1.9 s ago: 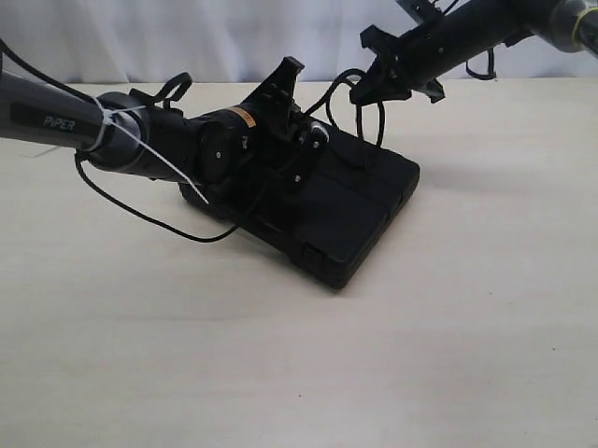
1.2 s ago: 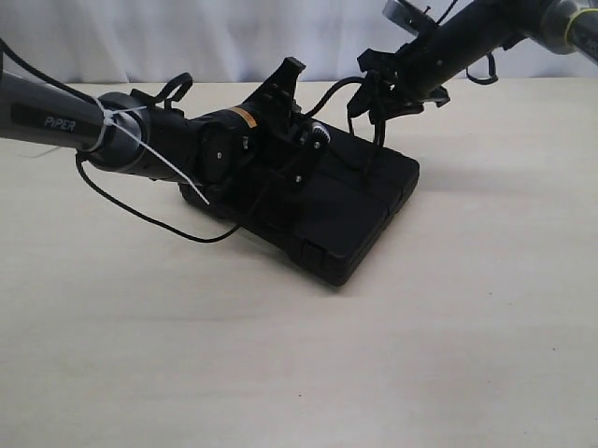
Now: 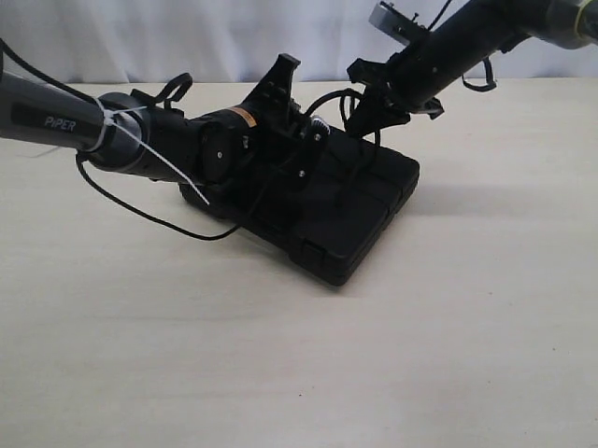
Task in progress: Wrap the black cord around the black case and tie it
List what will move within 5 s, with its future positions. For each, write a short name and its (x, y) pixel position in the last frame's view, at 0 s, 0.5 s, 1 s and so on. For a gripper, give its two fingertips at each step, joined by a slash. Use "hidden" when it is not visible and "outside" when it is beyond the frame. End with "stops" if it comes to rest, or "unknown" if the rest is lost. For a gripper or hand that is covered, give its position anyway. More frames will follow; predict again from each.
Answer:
black cord: (331, 147) (330, 147) (329, 147) (330, 148) (330, 148) (335, 149) (337, 151) (337, 151) (340, 146) (344, 139) (349, 133)
robot's left gripper: (298, 108)/(294, 117) (276, 71)/(281, 113) (300, 152)/(315, 195) (340, 172)/(369, 205) (345, 198)/(347, 200) (356, 179)/(357, 179) (336, 99)/(336, 100) (324, 105)/(325, 106) (318, 99)/(319, 100) (269, 54)/(304, 74) (205, 206)/(242, 214)
robot's right gripper: (349, 130)/(352, 131) (345, 141)/(347, 142) (344, 141)/(347, 142) (344, 141)/(347, 142) (343, 140)/(348, 142) (380, 102)/(416, 111) (417, 120)/(425, 81) (338, 115)/(340, 92) (334, 100)/(335, 96) (383, 41)/(386, 38) (393, 33)/(396, 31)

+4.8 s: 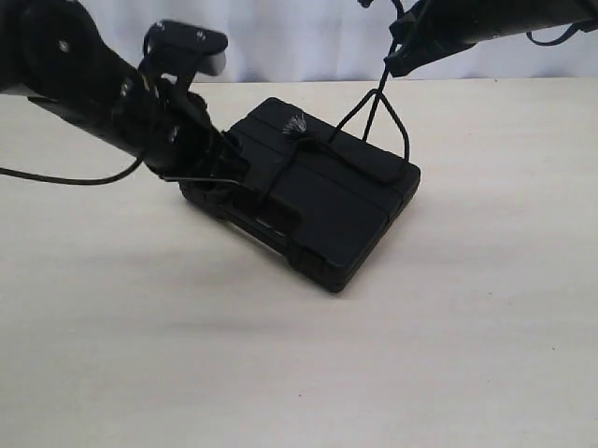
black plastic case: (301, 189) (305, 188) (308, 187) (286, 198) (203, 205) (184, 203) (184, 206) (192, 205) (208, 201) (213, 201) (213, 201)
black cord: (348, 133) (350, 132) (353, 131) (347, 137) (299, 157) (310, 170) (314, 183) (322, 186) (337, 186) (345, 189) (348, 191)
robot's left gripper: (218, 157)/(253, 174) (222, 223)/(259, 218) (235, 217)/(269, 207) (207, 209)/(218, 207) (131, 186)/(142, 183) (106, 187)/(118, 184) (110, 197)/(121, 194) (119, 189)/(130, 186) (136, 183)/(154, 179) (140, 136)/(166, 130) (129, 138)/(129, 138)
robot's right gripper: (393, 33)/(396, 31) (392, 37)/(395, 35) (390, 41)/(394, 38) (393, 35)/(397, 33) (490, 42)/(494, 41) (568, 126)/(571, 127) (554, 183)/(558, 184) (570, 189)/(574, 190) (582, 185)/(585, 186) (562, 167)/outside (515, 159)/(519, 159)

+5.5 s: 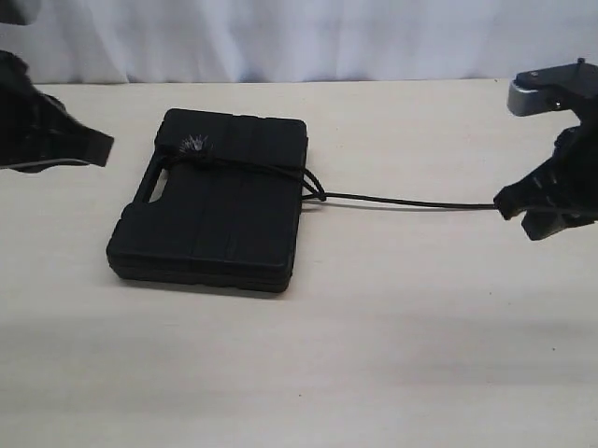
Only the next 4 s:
robot's left gripper: (87, 153)/(87, 153) outside outside outside outside outside outside outside outside
robot's right gripper: (528, 226)/(532, 225) outside outside outside outside outside outside outside outside

